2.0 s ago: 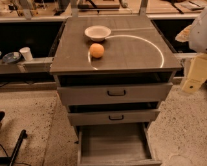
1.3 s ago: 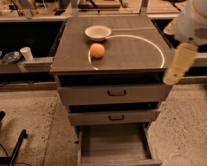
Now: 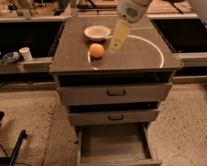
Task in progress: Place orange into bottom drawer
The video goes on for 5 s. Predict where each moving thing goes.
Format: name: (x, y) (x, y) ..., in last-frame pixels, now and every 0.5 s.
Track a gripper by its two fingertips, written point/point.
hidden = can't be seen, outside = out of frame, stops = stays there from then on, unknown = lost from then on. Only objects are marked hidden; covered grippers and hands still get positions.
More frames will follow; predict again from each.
orange: (97, 51) (97, 51) (97, 51) (97, 51) (97, 51) (95, 52) (93, 52) (101, 57) (118, 84) (129, 102) (129, 103)
robot gripper: (112, 51)/(115, 21) (102, 56)/(106, 29) (93, 60)/(98, 35) (90, 61)/(96, 39) (90, 62)/(95, 41) (90, 60)/(93, 46) (88, 59)/(90, 46) (97, 66)/(97, 52) (115, 93)/(112, 77) (127, 112)/(122, 95) (127, 113)/(123, 96)

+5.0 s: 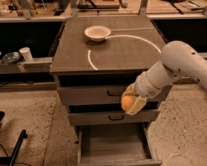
orange: (129, 103) (134, 115) (135, 118) (134, 122) (132, 130) (128, 135) (127, 134) (122, 139) (119, 142) (117, 144) (116, 144)
robot gripper: (127, 113)/(123, 96) (131, 124)/(128, 109) (133, 127)/(130, 111) (130, 130)/(129, 115) (129, 137)/(129, 123) (125, 142)/(125, 129) (123, 140)/(124, 127) (118, 145)/(119, 133) (115, 148)/(117, 136) (113, 149)/(115, 138) (113, 149)/(115, 138)

